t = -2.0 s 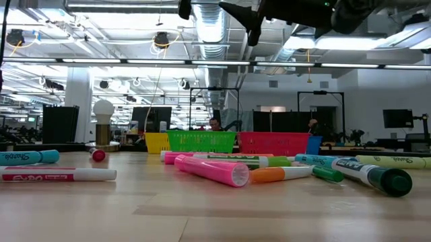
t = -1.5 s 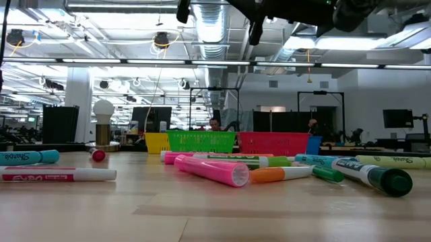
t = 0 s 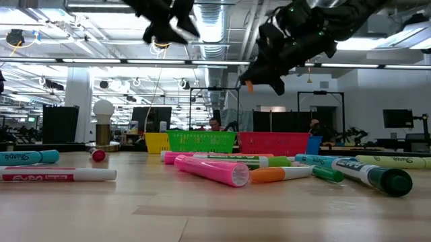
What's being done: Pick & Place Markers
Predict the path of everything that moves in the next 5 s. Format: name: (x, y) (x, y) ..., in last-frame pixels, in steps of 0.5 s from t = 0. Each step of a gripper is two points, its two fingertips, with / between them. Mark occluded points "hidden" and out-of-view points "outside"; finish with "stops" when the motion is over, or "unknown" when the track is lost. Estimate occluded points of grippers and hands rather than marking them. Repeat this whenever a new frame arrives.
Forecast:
white marker with orange cap: (248, 83) (266, 97) (285, 111) (290, 126) hidden hidden hidden hidden hidden hidden hidden
robot's left gripper: (189, 44)/(199, 37) (178, 70)/(186, 63) (160, 78)/(166, 71) (157, 77)/(162, 71) (157, 77)/(162, 71) (157, 77)/(162, 71) (157, 77)/(162, 71) (157, 77)/(162, 71) (157, 77)/(162, 71) (159, 74)/(164, 67) (161, 69)/(164, 59)
robot's right gripper: (240, 80)/(241, 81) (273, 92)/(273, 92) (296, 107)/(296, 106) (285, 129)/(285, 129) (287, 141)/(287, 141) (290, 142)/(290, 142) (291, 150)/(290, 150) (291, 150)/(290, 150) (280, 132)/(279, 132) (270, 79)/(270, 81) (298, 57)/(298, 59)

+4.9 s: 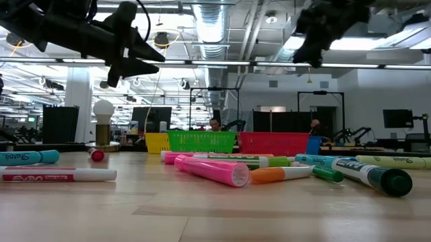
robot's left gripper: (161, 70)/(165, 60) (177, 55)/(181, 43) (207, 57)/(212, 42) (232, 31)/(238, 7) (268, 32)/(279, 5) (279, 95)/(298, 72) (261, 141)/(282, 126) (268, 131)/(289, 113) (300, 83)/(323, 51) (275, 116)/(296, 96) (244, 13)/outside
robot's right gripper: (293, 59)/(293, 61) (311, 47)/(311, 50) (325, 39)/(324, 43) (326, 41)/(325, 45) (327, 42)/(326, 46) (327, 42)/(326, 46) (325, 46)/(324, 50) (325, 46)/(324, 50) (326, 47)/(324, 50) (325, 47)/(324, 51) (327, 38)/(325, 42)

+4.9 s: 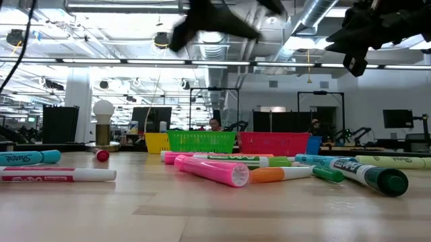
white marker with orange cap: (281, 173) (281, 173) (281, 173) (281, 173) (281, 173) (281, 173) (281, 173) (281, 173) (281, 173) (281, 173) (275, 115)
robot's left gripper: (262, 37)/(279, 14) (168, 17)/outside (134, 32)/(136, 16) (126, 39)/(126, 22) (118, 27)/(113, 8) (110, 22)/(102, 1) stops
robot's right gripper: (326, 43)/(325, 48) outside outside (301, 27)/(293, 32) (299, 91)/(290, 93) (301, 118)/(281, 122) (298, 136)/(277, 137) (284, 147)/(267, 146) (293, 147)/(272, 146) (299, 199)/(280, 194) (279, 172)/(277, 172)

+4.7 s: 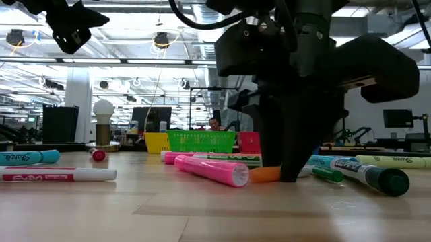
white marker with orange cap: (281, 173) (271, 76) hidden (285, 7) (283, 32) (284, 63) (286, 95) (285, 121) hidden hidden hidden
thin green-capped marker: (319, 171) (327, 172) (332, 172) stops
robot's left gripper: (110, 21)/outside (110, 21)/(102, 0) (110, 21)/(102, 0) (116, 11)/outside (120, 9)/outside (121, 12)/outside (118, 30)/(112, 15) (118, 35)/(112, 19) stops
robot's right gripper: (292, 193)/(280, 189) (275, 128)/(273, 128) outside (285, 12)/(284, 13) (280, 35)/(279, 35) (281, 57)/(281, 57) (284, 94)/(283, 94) (284, 123)/(283, 122) (285, 144)/(285, 143) (286, 148)/(285, 147) (289, 148)/(286, 146)

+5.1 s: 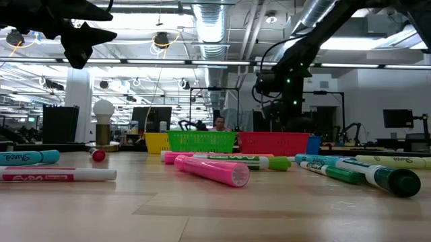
thin green-capped marker: (332, 172) (332, 172) (332, 172) (332, 172) (332, 172) (332, 172) (332, 172) (332, 172) (330, 172) (316, 160) (302, 124)
thick dark green Expo marker: (378, 175) (378, 175) (378, 175) (378, 175) (378, 175) (378, 175) (378, 175) (378, 175) (382, 176) (404, 174) (420, 172)
robot's left gripper: (118, 36)/(112, 20) (116, 34)/(110, 17) (116, 32)/(110, 15) (118, 23)/(112, 5) stops
robot's right gripper: (290, 147)/(287, 144) (284, 106)/(282, 103) (301, 51)/(299, 54) (323, 30)/(326, 39) (316, 75)/(322, 84) (312, 132)/(324, 137) (309, 146)/(320, 149) (309, 154)/(321, 156) (303, 174)/(315, 175) (304, 169)/(309, 170) (277, 104)/(280, 105)

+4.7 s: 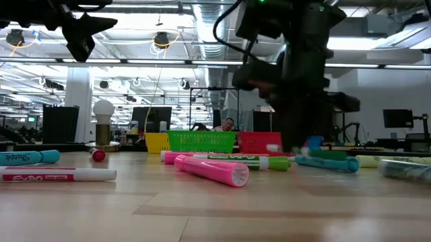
thin green-capped marker: (307, 152) (299, 106) (290, 60) (283, 80) (277, 116) hidden hidden hidden hidden hidden hidden
thick dark green Expo marker: (418, 173) (422, 171) (426, 170) (422, 171) (416, 173) (408, 173) (409, 173) (414, 173) (421, 171) (421, 171) (416, 173)
robot's right gripper: (293, 153)/(294, 153) (272, 67)/(273, 68) (277, 40)/(278, 41) (270, 71)/(270, 71) (268, 113)/(268, 113) (261, 131)/(261, 131) (264, 135)/(264, 136) (263, 131)/(263, 132) (289, 85)/(286, 88) (329, 88)/(325, 91) (330, 125)/(326, 126)

